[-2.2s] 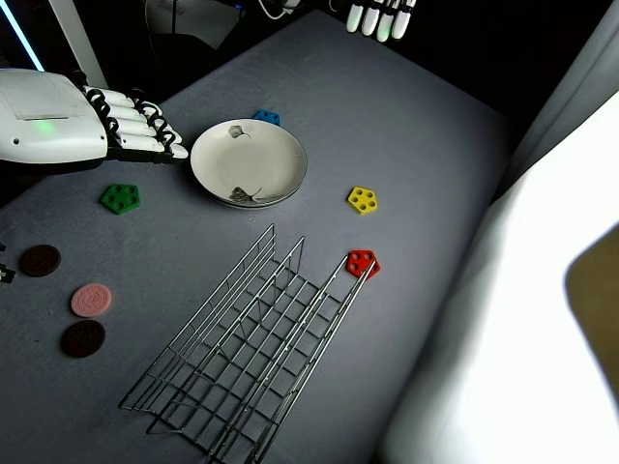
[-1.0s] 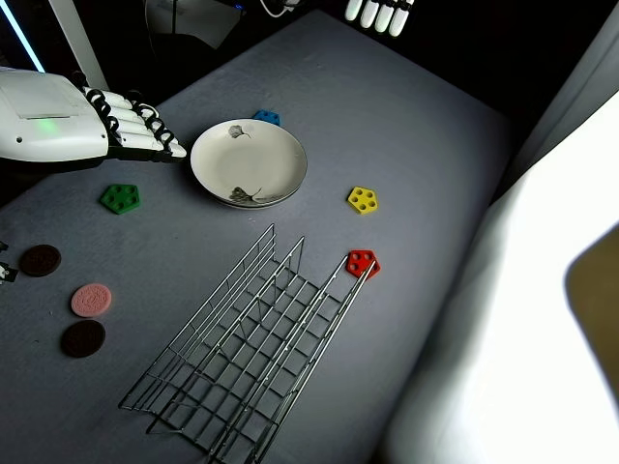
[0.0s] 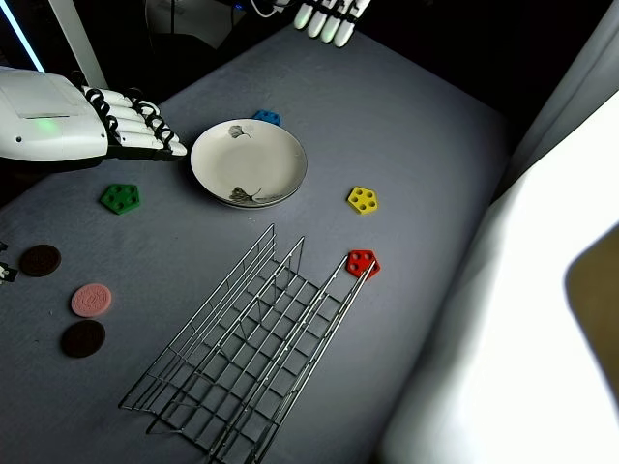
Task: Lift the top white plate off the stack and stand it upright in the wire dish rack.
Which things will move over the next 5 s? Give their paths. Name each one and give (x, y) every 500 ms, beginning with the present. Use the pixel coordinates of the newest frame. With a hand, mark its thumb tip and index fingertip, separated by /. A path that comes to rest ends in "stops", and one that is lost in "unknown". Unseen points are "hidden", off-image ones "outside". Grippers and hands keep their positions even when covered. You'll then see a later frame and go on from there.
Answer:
white plate with leaf pattern: (249, 161) (249, 161) (249, 161) (249, 161) (249, 161) (249, 161) (249, 161) (248, 161) (248, 161) (243, 166) (234, 173)
left robot hand: (114, 135)/(167, 130) (114, 136)/(167, 131) (115, 136)/(169, 131) (115, 136)/(169, 131) (117, 141)/(172, 133) (123, 152)/(178, 138) (129, 164)/(184, 143) (133, 169)/(187, 146) (135, 170)/(189, 148) (138, 168)/(194, 142) (142, 165)/(199, 133)
right robot hand: (295, 0)/(298, 27) (266, 0)/(262, 50) (251, 14)/(249, 74) (245, 37)/(244, 97) (245, 54)/(242, 112) (249, 65)/(245, 122) (253, 76)/(248, 133) (256, 82)/(251, 139) (256, 84)/(251, 140) (247, 91)/(243, 147) (233, 101)/(229, 158)

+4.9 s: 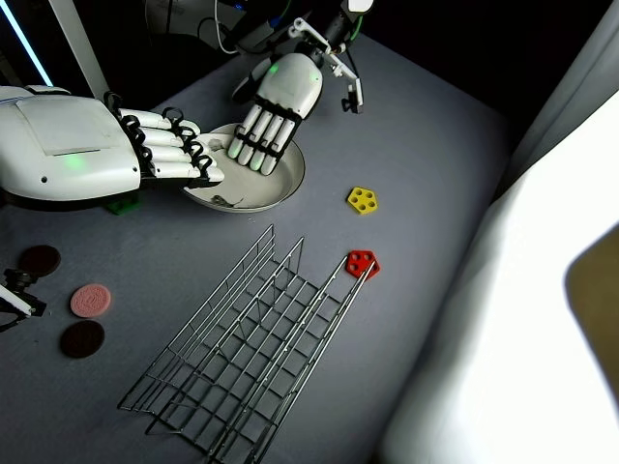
white plate with leaf pattern: (236, 172) (224, 177) (224, 177) (224, 177) (224, 177) (224, 177) (225, 177) (225, 177) (225, 177) (224, 177) (220, 176)
left robot hand: (141, 164)/(199, 132) (147, 169)/(197, 134) (155, 177)/(202, 136) (162, 183)/(205, 139) (169, 186)/(209, 146) (178, 187)/(216, 149) (184, 186)/(221, 151) (190, 182)/(228, 150) (193, 182)/(229, 151) (192, 179)/(223, 158) (192, 168)/(219, 152)
right robot hand: (235, 100)/(232, 156) (222, 108)/(218, 166) (223, 109)/(218, 167) (223, 109)/(219, 167) (223, 109)/(219, 168) (224, 109)/(220, 168) (225, 110)/(221, 168) (227, 110)/(223, 168) stops

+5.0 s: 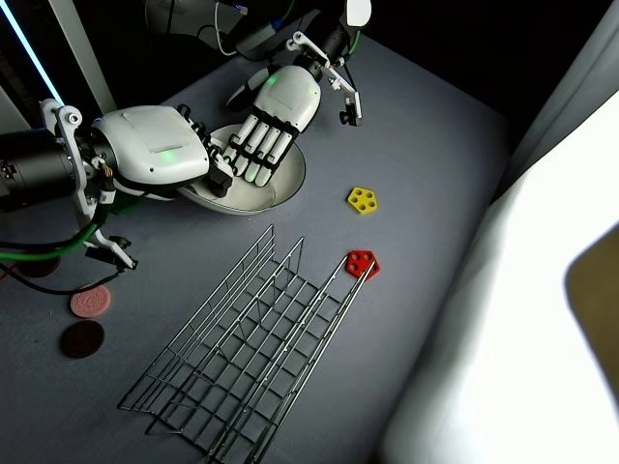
white plate with leaf pattern: (220, 176) (213, 167) (213, 163) (216, 158) (222, 152) (233, 137) (239, 136) (245, 139) (252, 144) (263, 152) (275, 160)
left robot hand: (192, 168)/(219, 152) (190, 153)/(215, 139) (192, 144)/(216, 131) (198, 134)/(222, 120) (209, 119)/(234, 105) (219, 104)/(247, 88) (224, 98)/(253, 80) (229, 94)/(258, 74) (234, 93)/(264, 72) (244, 102)/(277, 86) (253, 112)/(291, 100)
right robot hand: (229, 108)/(225, 164) (252, 108)/(262, 168) (276, 97)/(295, 156) (302, 82)/(325, 140) (328, 69)/(352, 122) (352, 67)/(376, 116) (358, 66)/(382, 113) (360, 65)/(383, 111) (361, 64)/(385, 109) (364, 62)/(388, 108) (367, 61)/(391, 106)

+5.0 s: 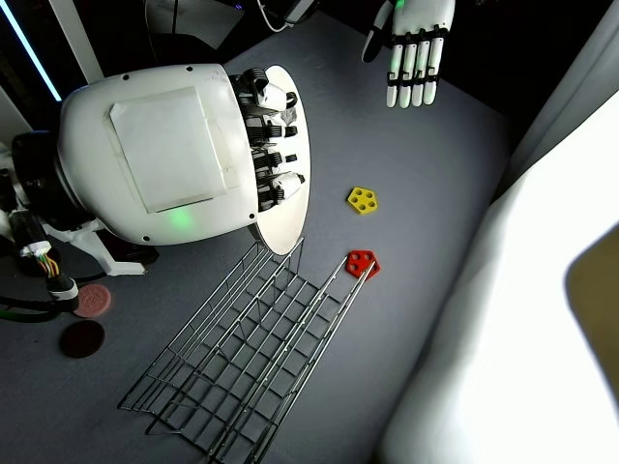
white plate with leaf pattern: (275, 160) (279, 151) (295, 166) (302, 202) (304, 220) (305, 246) (305, 260) (305, 271) (306, 280) (296, 297) (287, 310)
left robot hand: (253, 112)/(291, 100) (258, 104)/(296, 91) (274, 119)/(314, 107) (289, 156)/(335, 153) (289, 174)/(341, 175) (286, 200)/(347, 211) (279, 219)/(351, 237) (276, 235)/(350, 257) (274, 247)/(347, 272) (264, 264)/(334, 291) (255, 278)/(320, 304)

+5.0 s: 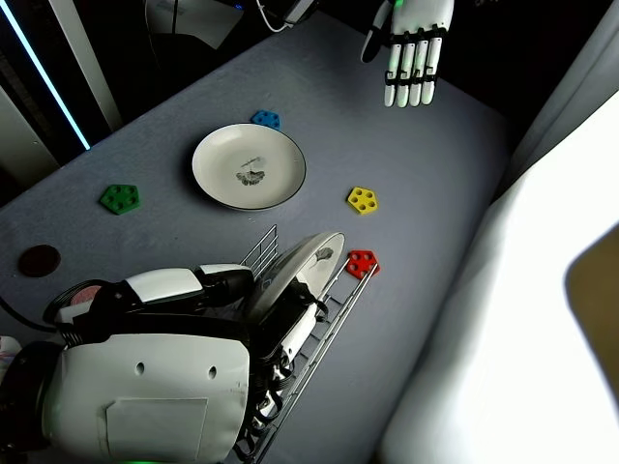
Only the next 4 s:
white plate with leaf pattern: (286, 311) (277, 317) stops
left robot hand: (254, 279)/(319, 305) (245, 286)/(309, 312) (247, 284)/(301, 313) (253, 275)/(314, 295) (258, 252)/(342, 294) (265, 217)/(382, 282) (243, 196)/(353, 243) (207, 182)/(293, 197) (170, 169)/(233, 150)
right robot hand: (365, 61)/(389, 105) (369, 61)/(392, 105) (368, 63)/(391, 106) (368, 62)/(391, 106) (353, 49)/(381, 95) (335, 40)/(367, 89) (325, 37)/(355, 86) (319, 34)/(345, 84) (312, 31)/(335, 82)

